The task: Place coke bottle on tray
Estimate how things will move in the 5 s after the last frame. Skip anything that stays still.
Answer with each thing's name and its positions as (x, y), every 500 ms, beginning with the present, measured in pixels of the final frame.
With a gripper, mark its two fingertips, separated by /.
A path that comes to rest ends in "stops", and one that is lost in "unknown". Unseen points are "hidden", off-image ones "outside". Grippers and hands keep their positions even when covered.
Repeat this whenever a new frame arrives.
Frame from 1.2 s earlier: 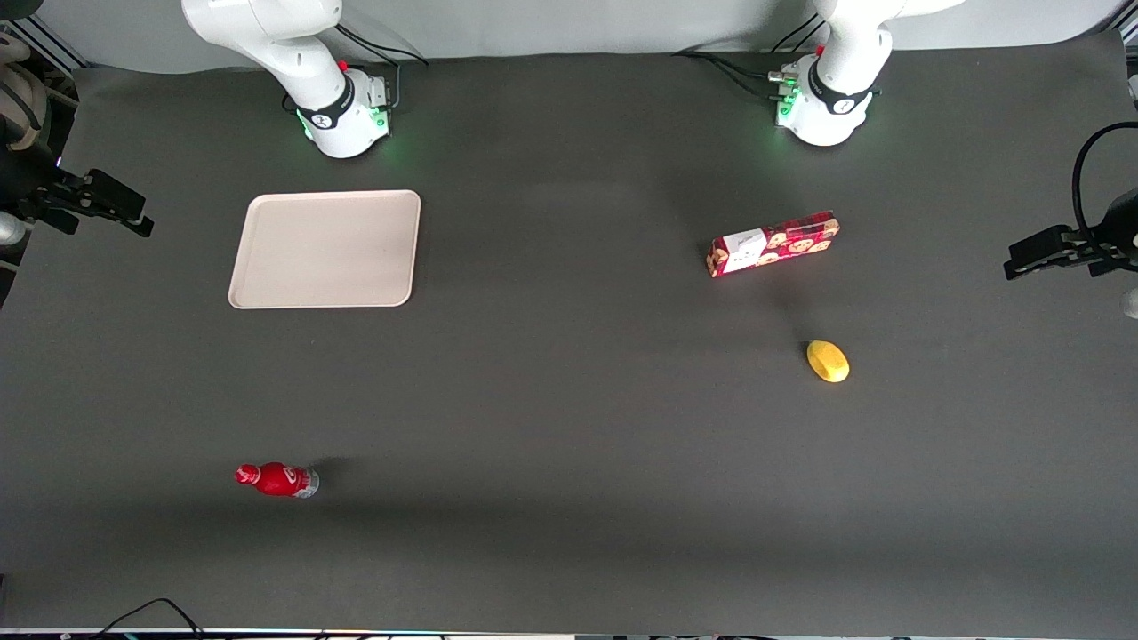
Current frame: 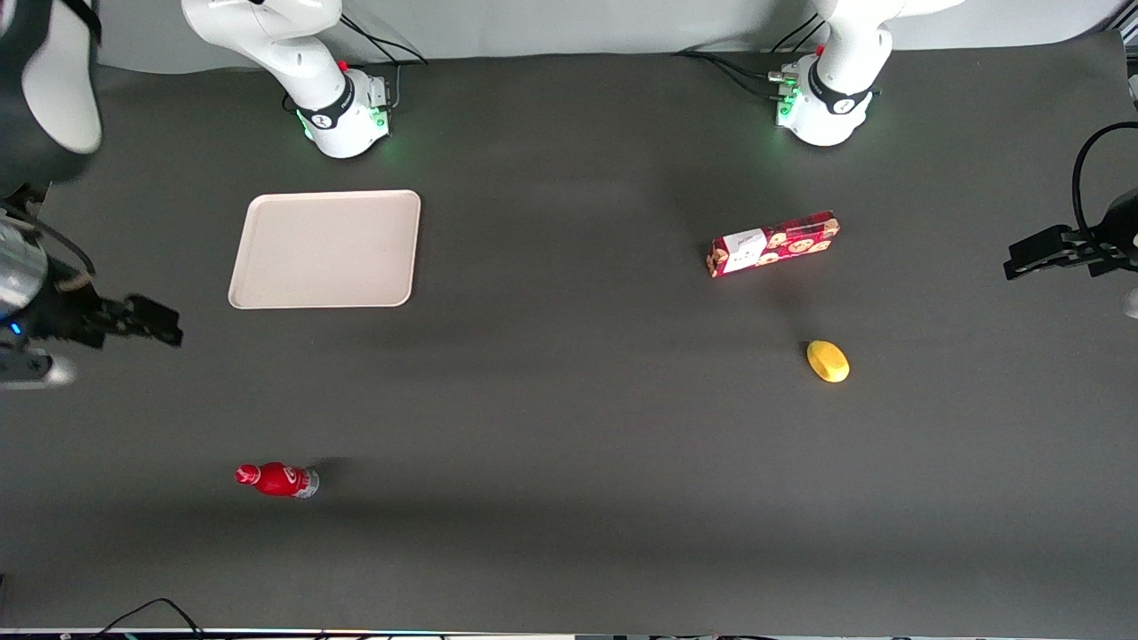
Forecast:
red coke bottle: (279, 480) (279, 480) (279, 480) (279, 480) (279, 480) (279, 480) (276, 474) (254, 429) (212, 331) (219, 254) (235, 247)
gripper: (108, 341)/(178, 339) (171, 463)/(237, 451) (210, 491)/(267, 476) (230, 491)/(283, 477) (221, 490)/(273, 478) (232, 489)/(276, 478) (251, 485)/(270, 480) (211, 446)/(231, 440) (161, 332)/(183, 326) (181, 252)/(202, 246) (205, 243)/(223, 238)

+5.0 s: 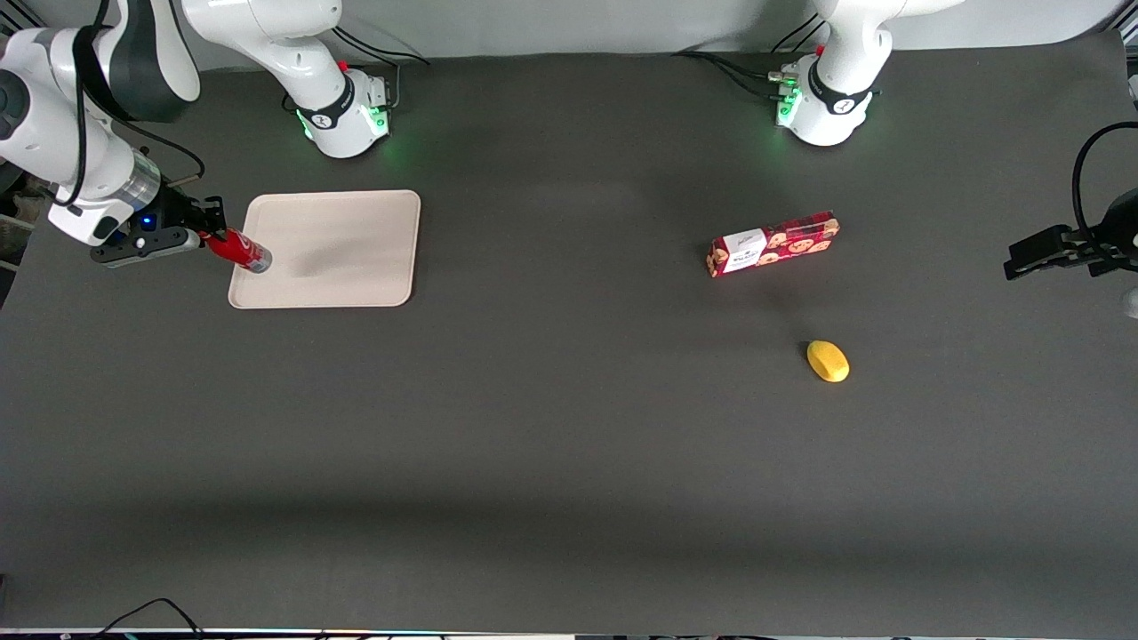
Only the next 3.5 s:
gripper: (205, 242)/(224, 238) (214, 244)/(231, 240) (212, 243)/(228, 239) (207, 243)/(224, 239) (199, 245)/(230, 238) (169, 247)/(217, 239) (90, 260)/(151, 254) (97, 287)/(165, 289)

